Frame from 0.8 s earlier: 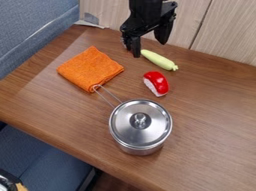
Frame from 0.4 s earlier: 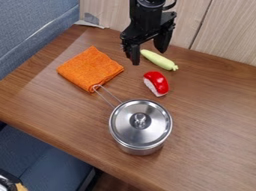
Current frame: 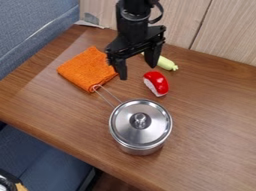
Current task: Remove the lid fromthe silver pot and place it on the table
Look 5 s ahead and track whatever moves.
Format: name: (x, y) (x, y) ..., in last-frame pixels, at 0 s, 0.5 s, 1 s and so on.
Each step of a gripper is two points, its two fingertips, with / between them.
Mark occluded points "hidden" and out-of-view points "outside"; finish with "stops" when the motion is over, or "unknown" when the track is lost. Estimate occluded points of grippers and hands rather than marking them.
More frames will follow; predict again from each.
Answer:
silver pot lid: (140, 124) (140, 124) (141, 123) (142, 123) (142, 122) (145, 112) (157, 88) (173, 89) (189, 90) (201, 92) (199, 94)
black robot gripper: (124, 79)/(152, 67) (117, 105)/(149, 97) (124, 122)/(153, 122) (133, 125)/(151, 128) (135, 123)/(149, 124) (138, 114)/(151, 114) (150, 91)/(163, 89) (167, 91)/(179, 89) (183, 91)/(194, 88) (195, 91)/(206, 87) (187, 96)/(206, 93)

